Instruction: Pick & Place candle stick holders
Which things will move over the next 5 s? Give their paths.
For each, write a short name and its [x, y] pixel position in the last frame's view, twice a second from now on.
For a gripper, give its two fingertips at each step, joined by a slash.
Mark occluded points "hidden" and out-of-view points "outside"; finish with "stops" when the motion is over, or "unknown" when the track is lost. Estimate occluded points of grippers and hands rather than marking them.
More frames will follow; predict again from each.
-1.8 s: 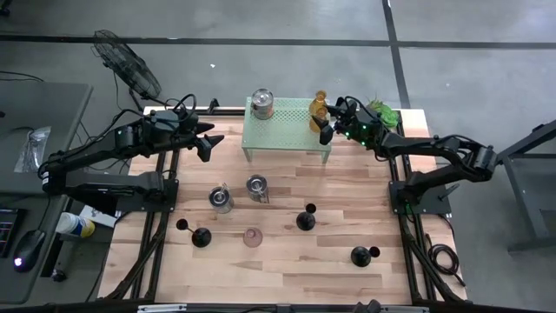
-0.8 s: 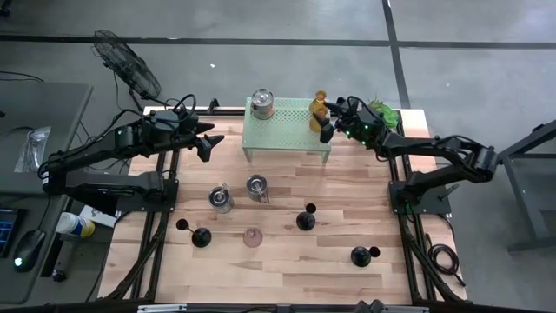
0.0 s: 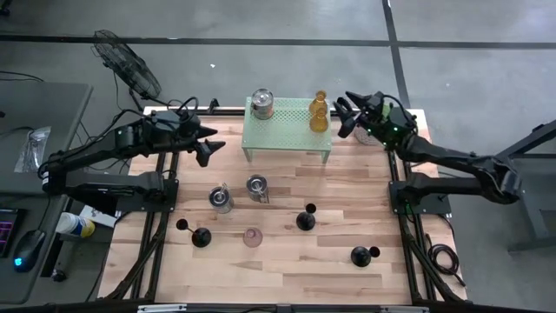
robot's left gripper: [217, 131]/[225, 142] [228, 147]/[232, 161] [235, 155]/[236, 169] [241, 171]/[241, 187] [244, 203]/[243, 219] [251, 214]/[249, 234] [254, 221]/[251, 245] [253, 225]/[251, 246] [253, 229]/[252, 242] stops
robot's right gripper: [333, 102]/[344, 93] [341, 112]/[353, 101] [338, 127]/[349, 115] [335, 138]/[345, 125] [341, 135]/[351, 122] [339, 141]/[348, 127] stops

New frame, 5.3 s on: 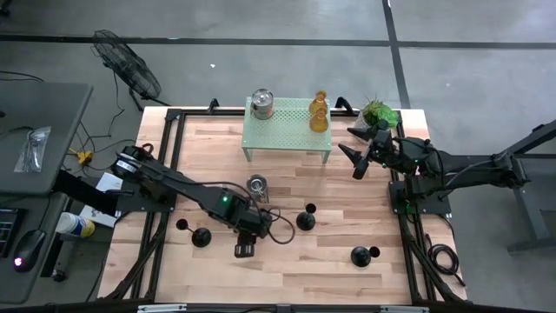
pink glass candlestick holder: hidden hidden [272, 178] [272, 172] [272, 172] [272, 173] [273, 174] [276, 175] [276, 175] [279, 171] [298, 155]
robot's left gripper: [255, 229]/[255, 239] [269, 206]/[270, 217] [273, 176]/[276, 185] [274, 168]/[277, 178] [274, 168]/[278, 177] [275, 168]/[278, 177] [274, 168]/[278, 177] [274, 169]/[278, 178] [273, 166]/[278, 178] [266, 160]/[271, 173] [252, 145]/[257, 158]
robot's right gripper: [338, 144]/[346, 129] [334, 153]/[340, 138] [311, 171]/[313, 154] [283, 180]/[284, 162] [275, 184]/[277, 167] [266, 184]/[268, 169] [268, 181]/[270, 170] [269, 183]/[270, 174] [269, 182]/[270, 175] [269, 179]/[270, 172] [290, 154]/[292, 148]

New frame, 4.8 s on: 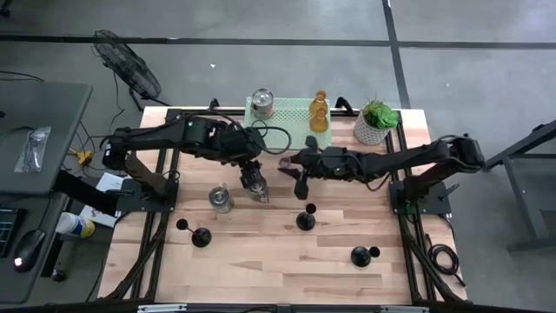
pink glass candlestick holder: [287, 165] [316, 140] [321, 145] [315, 143] [315, 138] [320, 135] stops
robot's left gripper: [255, 150]/[261, 163] [247, 150]/[253, 162] [238, 151]/[244, 163] stops
robot's right gripper: [278, 167]/[280, 161] [308, 143]/[311, 137] [312, 147]/[315, 142] [306, 145]/[310, 140] [306, 136]/[311, 132] [314, 128]/[320, 126] [318, 128]/[325, 127] [320, 130]/[326, 128] [319, 127]/[325, 126] stops

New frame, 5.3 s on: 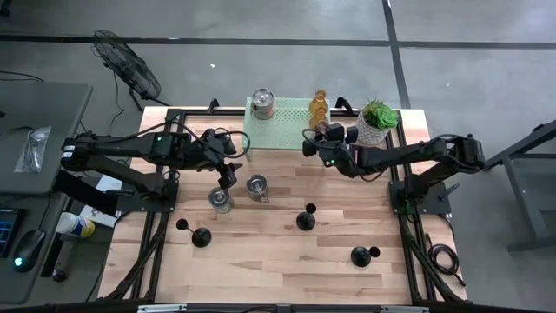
robot's right gripper: [315, 128]/[321, 127] [314, 130]/[320, 128] [313, 130]/[321, 127] [310, 133]/[322, 128] [310, 134]/[322, 129] [313, 131]/[326, 126] [313, 130]/[326, 125] [312, 131]/[325, 126] [314, 128]/[326, 123] [315, 126]/[328, 121] [319, 121]/[331, 116]

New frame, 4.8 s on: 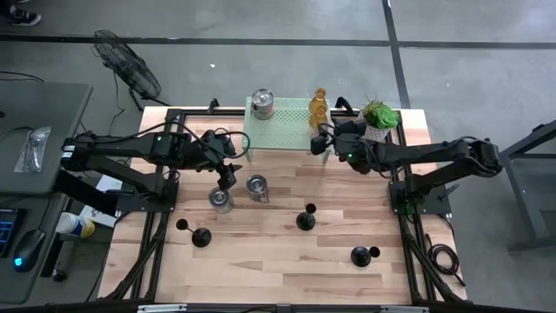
robot's left gripper: [236, 153]/[242, 165] [236, 153]/[242, 165] [233, 155]/[239, 167] [223, 166]/[228, 179] [214, 175]/[224, 194] [211, 184]/[223, 201] [214, 184]/[227, 201] [211, 194]/[225, 209] [212, 192]/[225, 208] [212, 194]/[224, 208] [217, 189]/[230, 203]
robot's right gripper: [317, 124]/[330, 119] [323, 117]/[335, 112] [324, 118]/[335, 112] [324, 120]/[335, 113] [332, 120]/[341, 112] [344, 127]/[353, 118] stops

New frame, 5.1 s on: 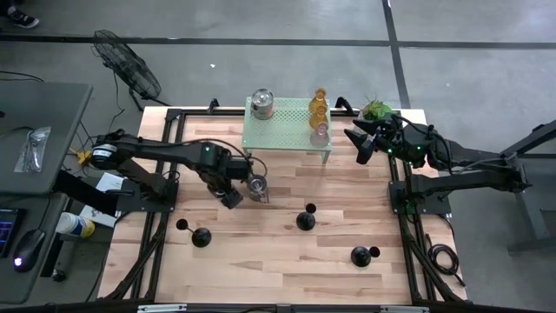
glass jar with silver lid: [220, 187] [231, 164] [242, 141] [248, 132] [253, 132] [258, 132] [258, 130] stops
robot's left gripper: [217, 185]/[230, 200] [219, 159]/[234, 172] [235, 134]/[249, 148] [242, 127]/[257, 140] [240, 127]/[258, 136] [247, 129]/[264, 136] [248, 126]/[266, 133] [248, 125]/[266, 133] [247, 123]/[267, 131] [245, 109]/[265, 119] [242, 104]/[261, 116]

